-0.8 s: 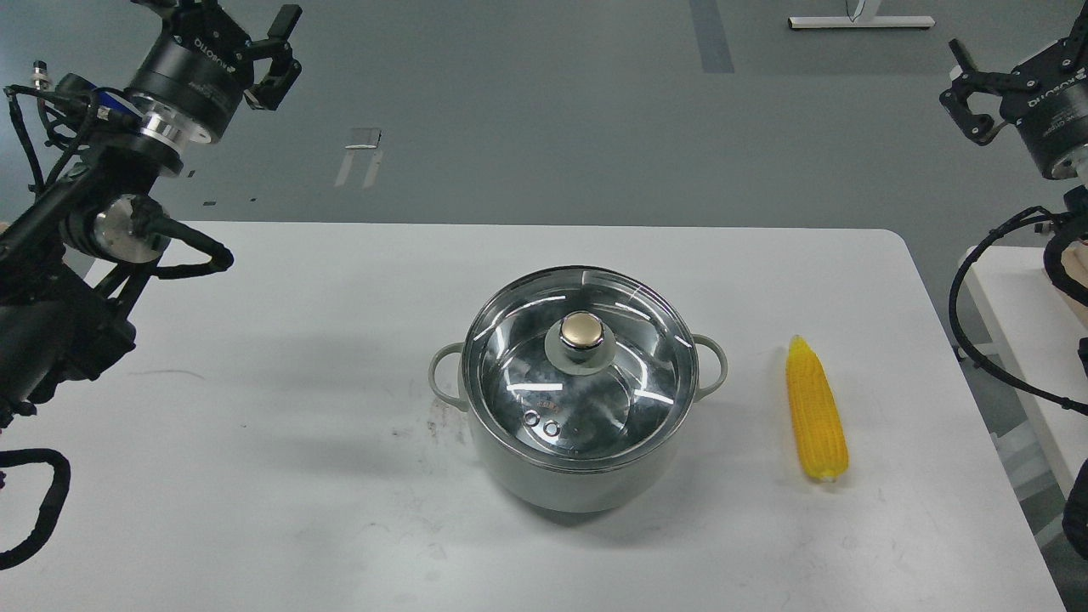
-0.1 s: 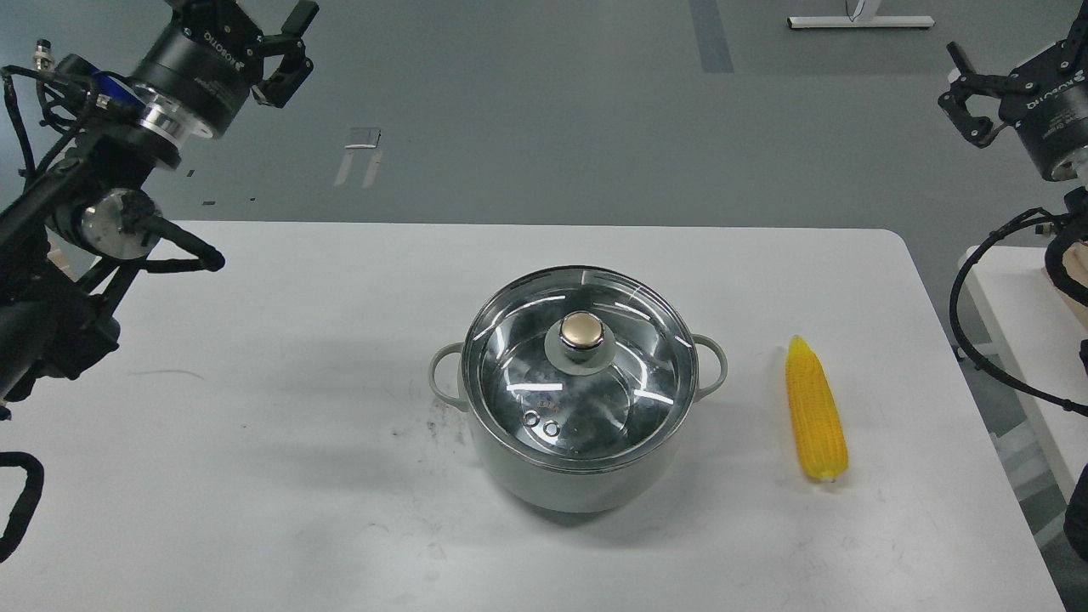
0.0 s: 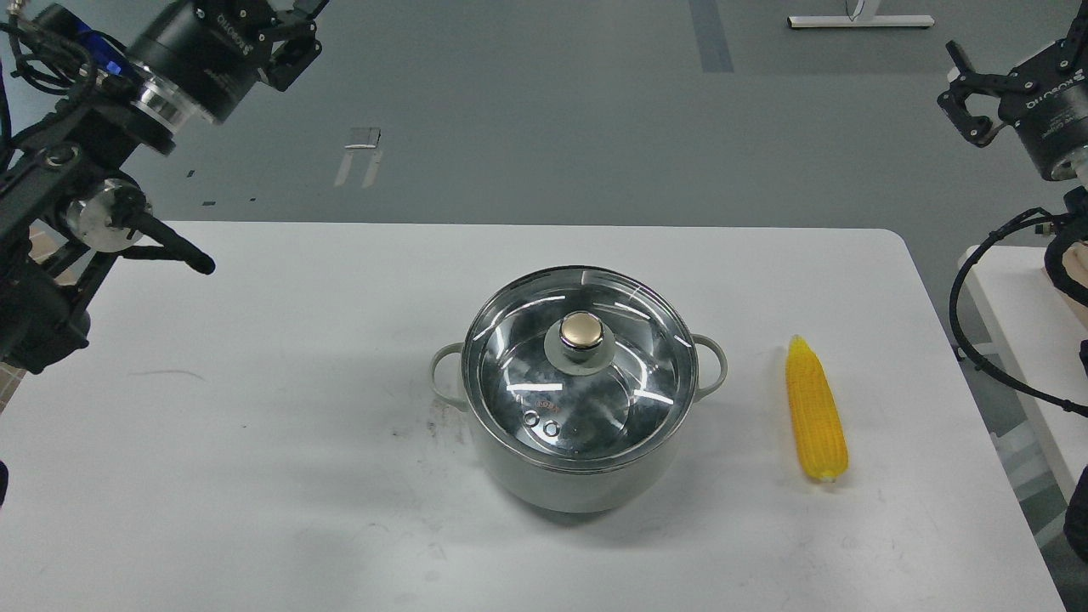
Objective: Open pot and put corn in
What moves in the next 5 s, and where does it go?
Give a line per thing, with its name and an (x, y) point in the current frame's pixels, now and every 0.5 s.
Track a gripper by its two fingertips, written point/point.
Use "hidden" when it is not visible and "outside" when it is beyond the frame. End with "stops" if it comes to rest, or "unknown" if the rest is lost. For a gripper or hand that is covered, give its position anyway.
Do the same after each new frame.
glass pot lid: (580, 365) (580, 365) (580, 365) (580, 365) (580, 365) (582, 363) (524, 300) (345, 301) (230, 364) (213, 398) (212, 405)
robot's left gripper: outside (591, 122)/(549, 90) (652, 327)/(623, 260) (631, 358)/(601, 301) (616, 354)/(589, 308) (610, 342)/(602, 328) (594, 280)/(586, 265) (340, 228)/(328, 216) (228, 328)/(215, 321) (221, 361)/(192, 352) (226, 362)/(174, 350)
robot's right gripper: outside/(959, 43) outside/(965, 43) outside/(970, 48) outside/(969, 50) outside/(960, 52) outside/(961, 52) outside/(961, 56) outside/(966, 64) (1063, 12)/(961, 78) (1054, 15)/(954, 81) (1050, 23)/(951, 89)

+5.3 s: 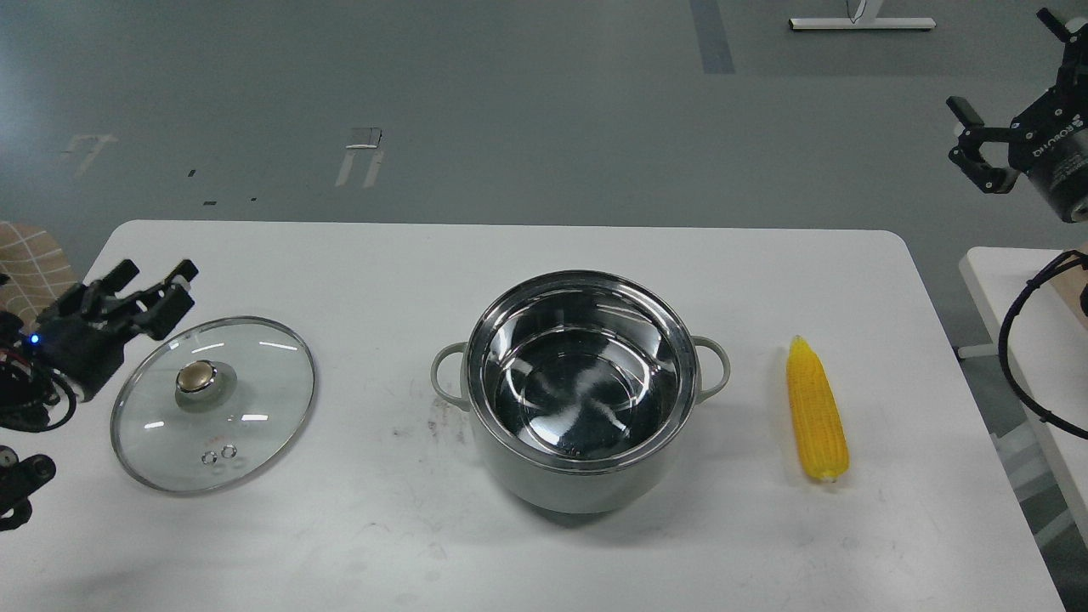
yellow corn cob: (816, 411) (816, 411) (816, 411) (822, 412) (828, 385) (788, 265) (636, 288) (591, 346) (571, 398) stops
robot's left gripper: (191, 266)/(132, 267) outside/(172, 24) outside outside outside outside outside outside outside outside outside
robot's right gripper: (1043, 17)/(959, 98) (919, 119)/(942, 176) (815, 309)/(879, 318) (804, 395)/(844, 397) (818, 400)/(818, 400) (790, 206)/(790, 206) (622, 292)/(622, 292) (555, 345)/(608, 323) (545, 363)/(606, 336) (593, 105)/(649, 127) outside

